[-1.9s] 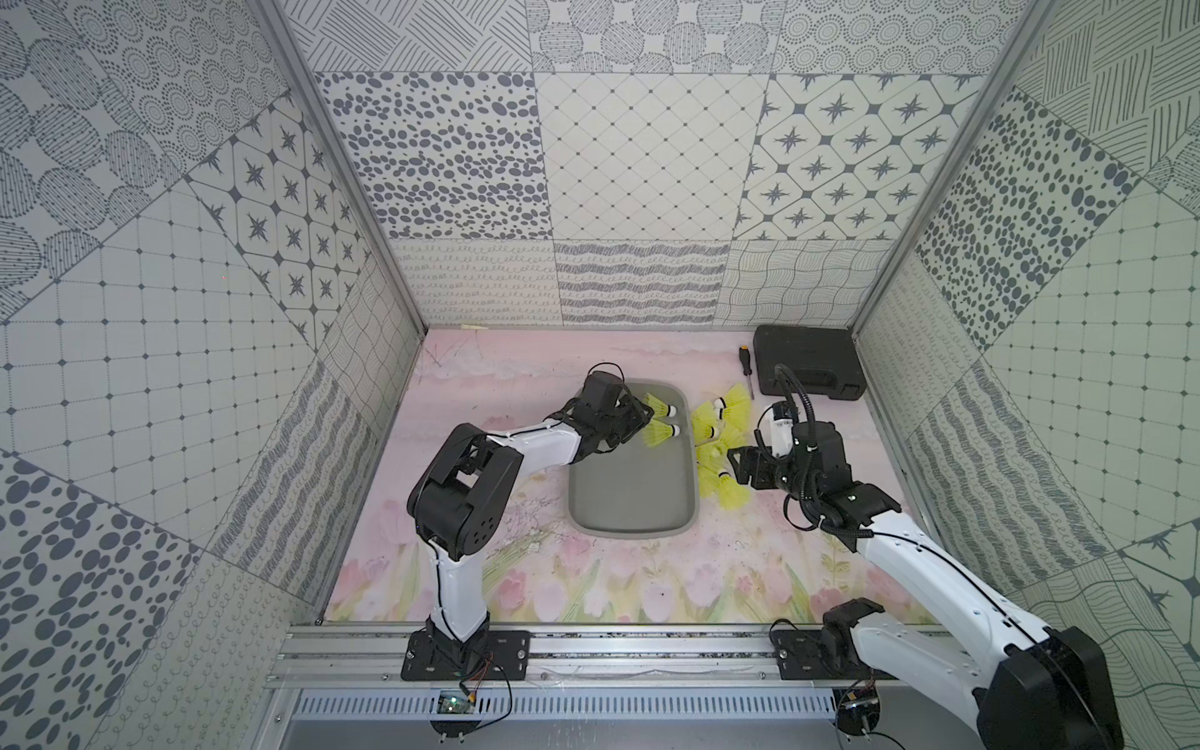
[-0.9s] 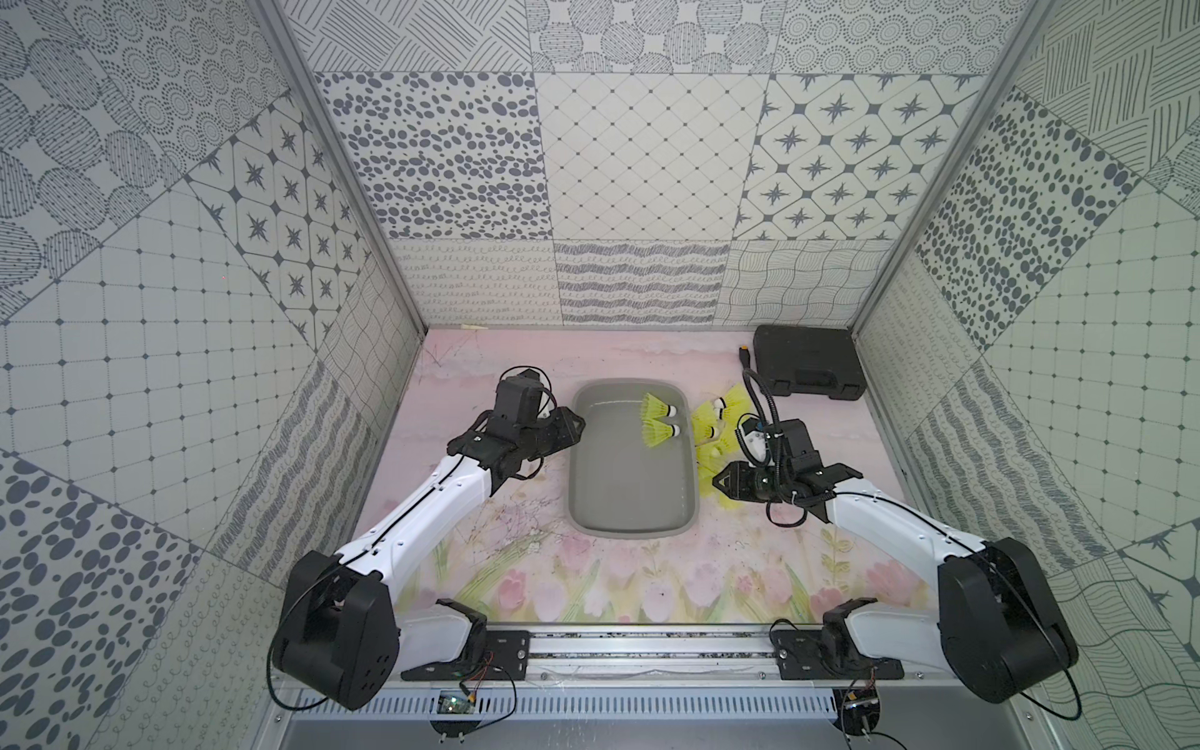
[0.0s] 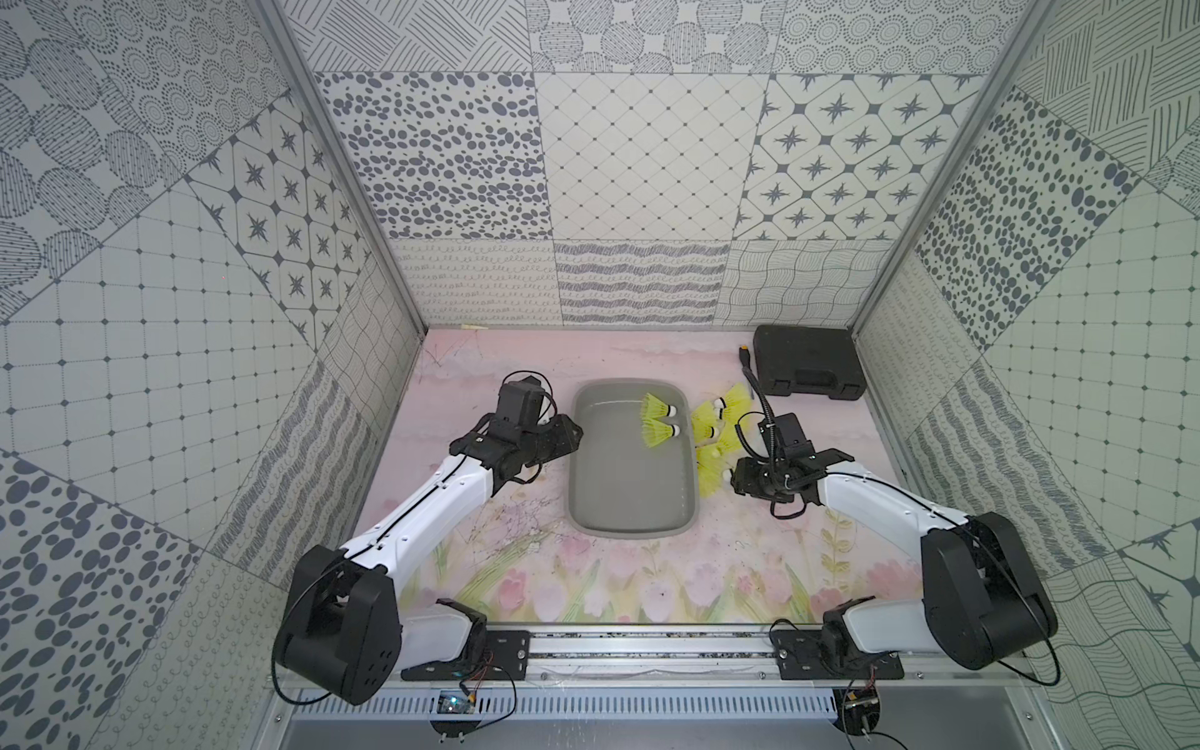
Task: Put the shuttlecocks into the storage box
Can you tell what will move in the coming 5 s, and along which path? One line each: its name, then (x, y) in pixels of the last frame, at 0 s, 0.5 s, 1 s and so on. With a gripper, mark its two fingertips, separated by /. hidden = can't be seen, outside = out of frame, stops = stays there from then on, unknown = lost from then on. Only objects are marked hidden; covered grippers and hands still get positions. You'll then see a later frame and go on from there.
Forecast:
yellow shuttlecock: (739, 482) (741, 476) (741, 474) (743, 472) (744, 471) (733, 450) (721, 428) (700, 426) (678, 436) stops
robot's left gripper: (566, 438)/(581, 432) (566, 439)/(581, 433) (566, 442)/(582, 436) (566, 442)/(581, 436) (566, 444)/(581, 438) (567, 444)/(581, 438) (607, 424)/(621, 424) (649, 406)/(661, 415) (664, 415)/(670, 432) (662, 429)/(666, 445) (662, 441)/(664, 449)
robot's right gripper: (731, 481)/(755, 486) (725, 468)/(748, 484) (727, 465)/(746, 482) (742, 472)/(754, 481) (742, 477)/(758, 486) (746, 470)/(757, 475) (718, 446)/(728, 444) (687, 453)/(693, 446) (669, 460)/(675, 454) stops

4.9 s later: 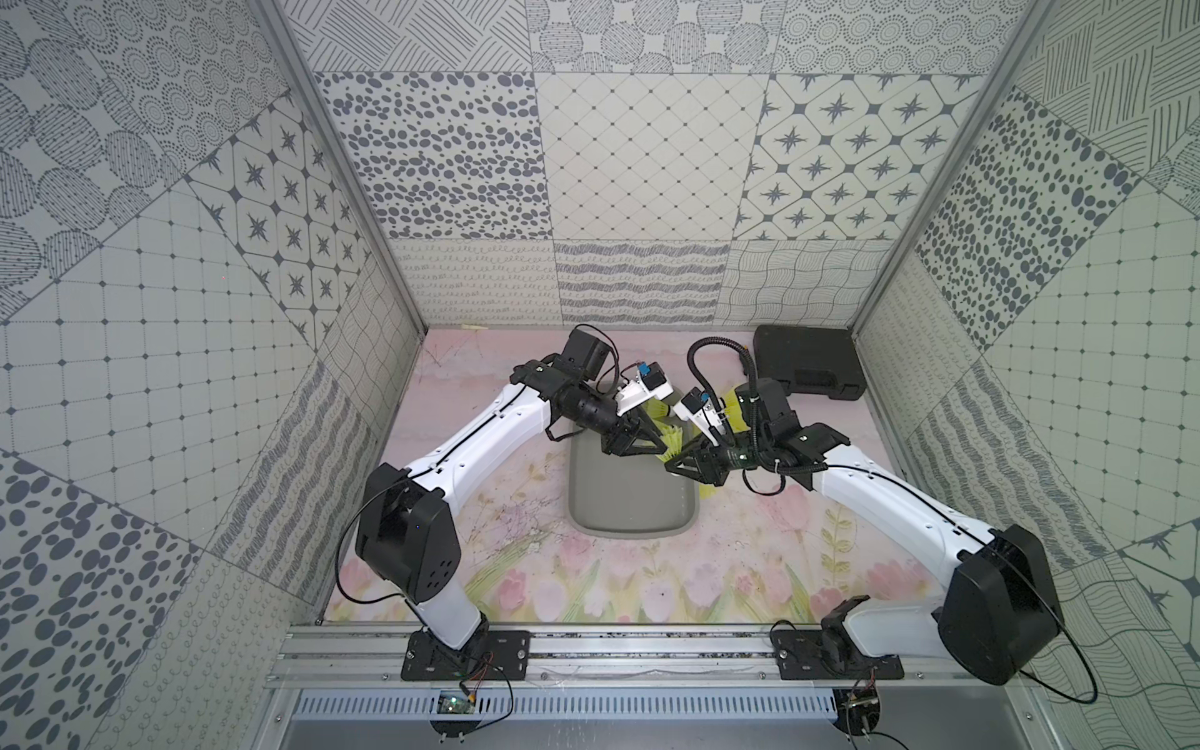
yellow shuttlecock: (671, 441) (665, 436) (658, 432) (655, 435) (649, 449) (650, 459) (657, 463) stops
robot's left gripper: (662, 438)/(665, 450) (665, 442)/(665, 442) (657, 430)/(657, 430) (650, 428)/(650, 428) (649, 441)/(649, 441) (651, 451)/(651, 451) (654, 454)/(654, 454) (657, 451)/(658, 451) stops
robot's right gripper: (666, 468)/(670, 461) (663, 468)/(676, 453) (686, 454)/(713, 436) (694, 440)/(726, 427) (695, 442)/(726, 429) stops

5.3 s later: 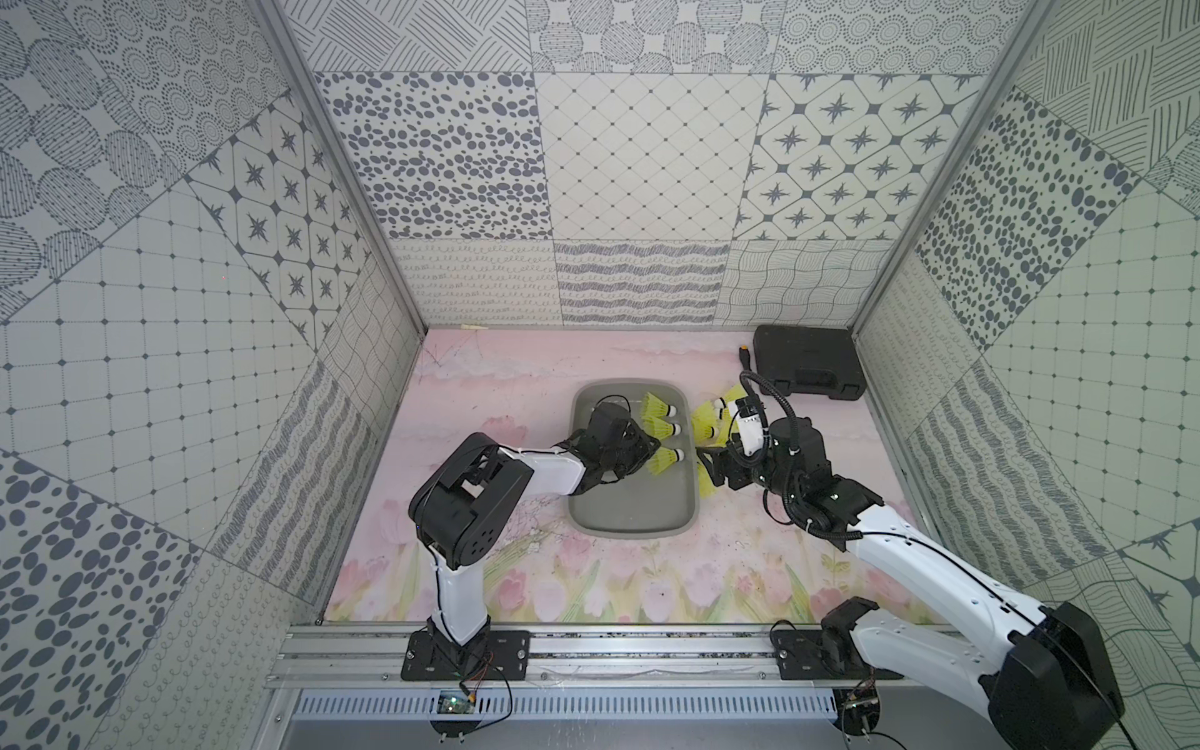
robot's left gripper: (654, 450)/(660, 444) (657, 448)/(664, 442) (655, 447)/(667, 437) (650, 440)/(663, 430) (617, 431)/(632, 421) (594, 437)/(611, 429) (591, 444)/(608, 436) stops
robot's right gripper: (697, 451)/(730, 438) (697, 454)/(731, 441) (699, 457)/(732, 444) (702, 460)/(735, 450) (709, 470)/(731, 469) (704, 458)/(720, 459) (711, 456)/(713, 456) (739, 478)/(745, 480) (753, 484)/(776, 491) (739, 476)/(757, 480) (720, 482)/(740, 489)

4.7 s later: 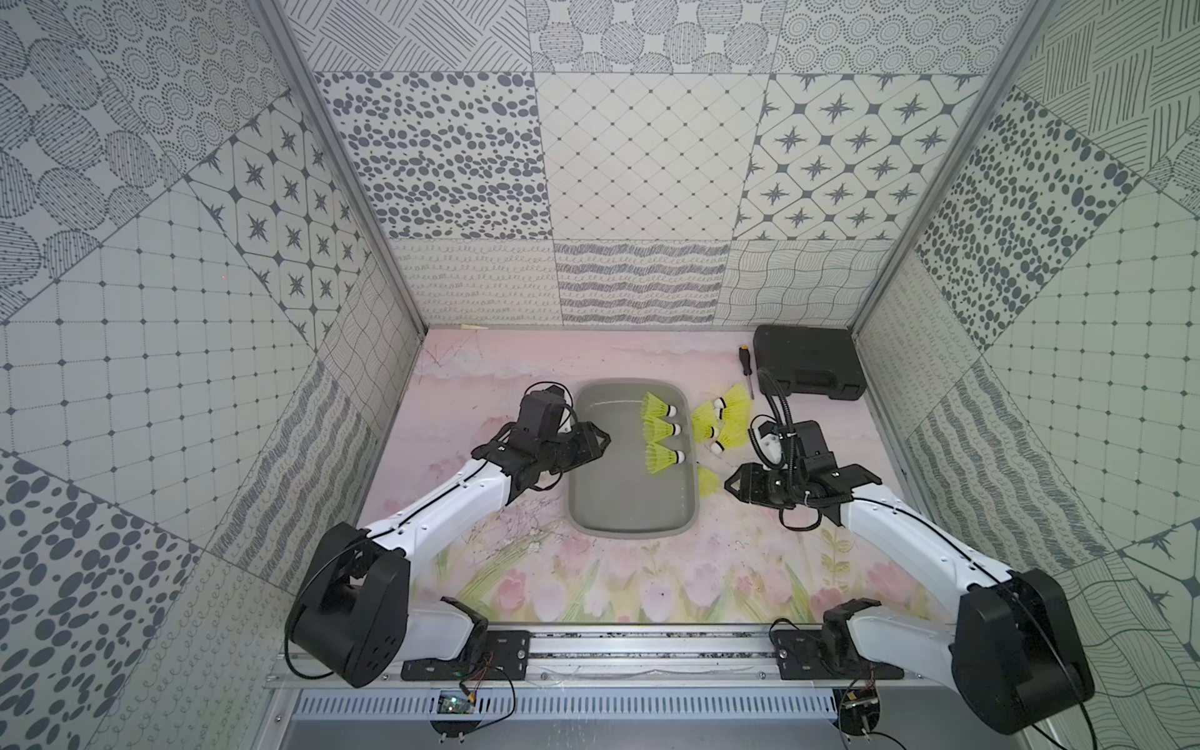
yellow shuttlecock: (731, 437) (731, 437) (731, 437) (731, 437) (731, 437) (731, 437) (735, 434) (714, 423) (688, 426) (666, 439) (662, 443)
robot's left gripper: (590, 447)/(608, 439) (590, 446)/(608, 438) (590, 447)/(608, 439) (590, 449)/(608, 441) (592, 450)/(610, 442) (592, 450)/(610, 442) (593, 444)/(612, 437) (613, 418)/(631, 418) (647, 415)/(662, 422) (653, 431)/(665, 440) (656, 442)/(663, 448)
robot's right gripper: (726, 485)/(743, 489) (721, 482)/(743, 491) (730, 472)/(751, 483) (732, 468)/(752, 479) (747, 473)/(761, 478) (749, 467)/(763, 473) (750, 457)/(761, 460) (708, 450)/(717, 445) (670, 457)/(676, 449) (660, 464)/(665, 456) (658, 469)/(663, 462)

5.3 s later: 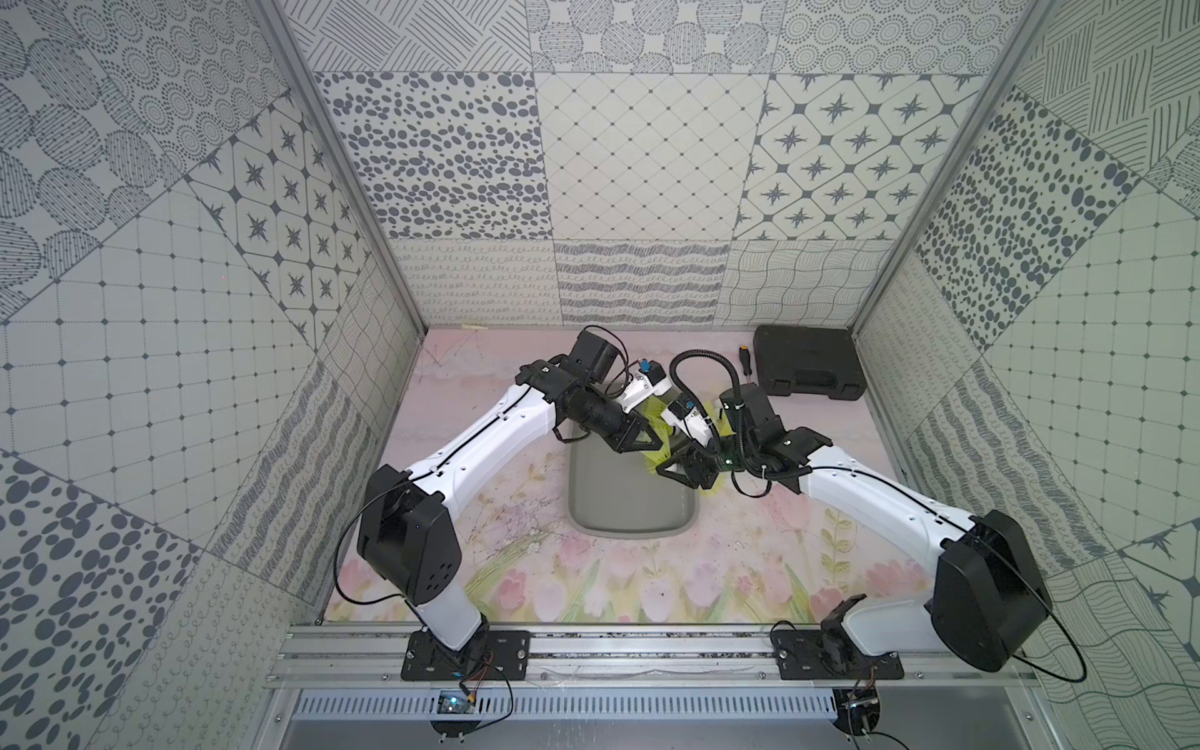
yellow shuttlecock: (660, 446) (653, 463) (650, 471) (654, 475) (656, 481) stops
robot's left gripper: (660, 446)/(660, 446) (650, 454)/(650, 454) (647, 459)/(647, 459) (650, 463)/(650, 463) (654, 469)/(654, 469) (656, 474)/(656, 474) (659, 475)/(659, 474) (663, 470)/(663, 470) stops
robot's right gripper: (656, 471)/(666, 458) (675, 473)/(699, 454) (691, 467)/(719, 462) (690, 471)/(707, 470) (686, 472)/(702, 472) (685, 473)/(699, 473) (685, 473)/(699, 474) (685, 473)/(699, 474) (684, 476)/(698, 477) (684, 476)/(700, 477) (690, 469)/(707, 470)

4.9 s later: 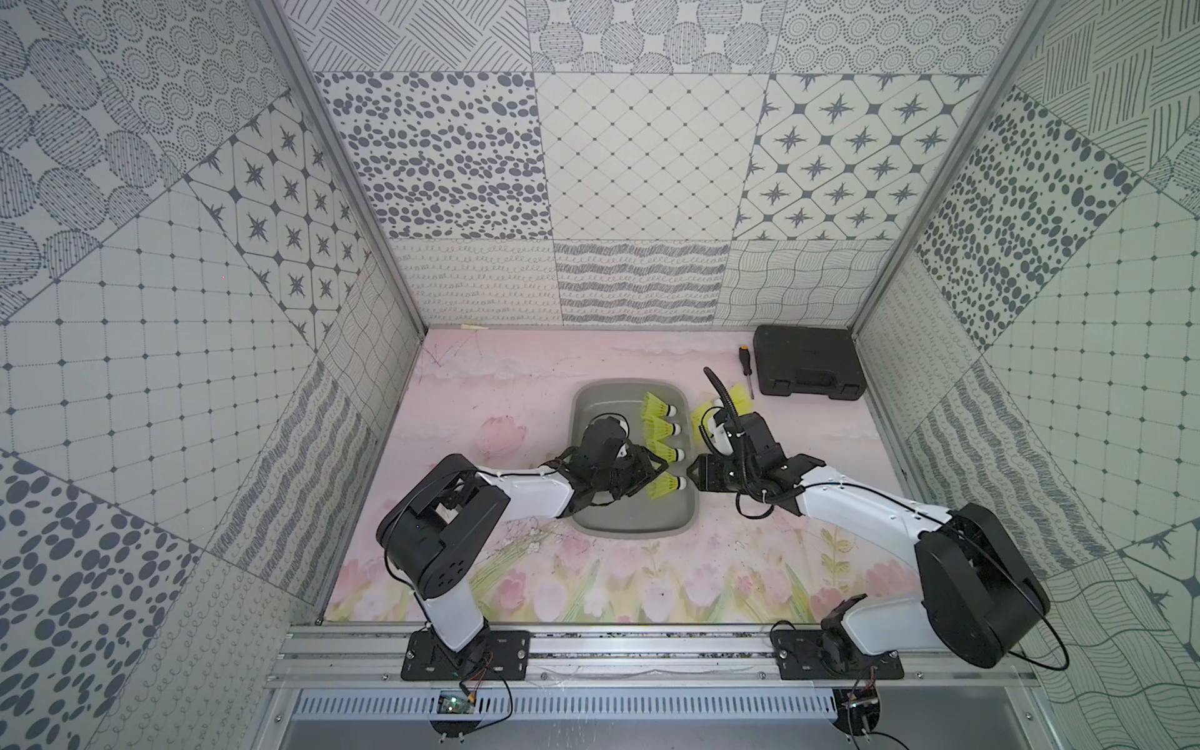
yellow shuttlecock: hidden hidden hidden hidden (713, 461) (713, 461) (713, 461) (713, 461) (714, 461) (728, 466) (752, 476)
robot's left gripper: (656, 475)/(668, 465) (648, 466)/(662, 457) (610, 448)/(628, 442) (587, 452)/(607, 446) stops
robot's right gripper: (688, 471)/(705, 472) (695, 468)/(712, 469) (700, 466)/(706, 467) (705, 475)/(713, 477) (733, 472)/(746, 477) (714, 469)/(733, 478) (706, 466)/(722, 481) (702, 465)/(721, 484) (700, 455)/(719, 474) (724, 461)/(735, 471) (746, 472)/(763, 481)

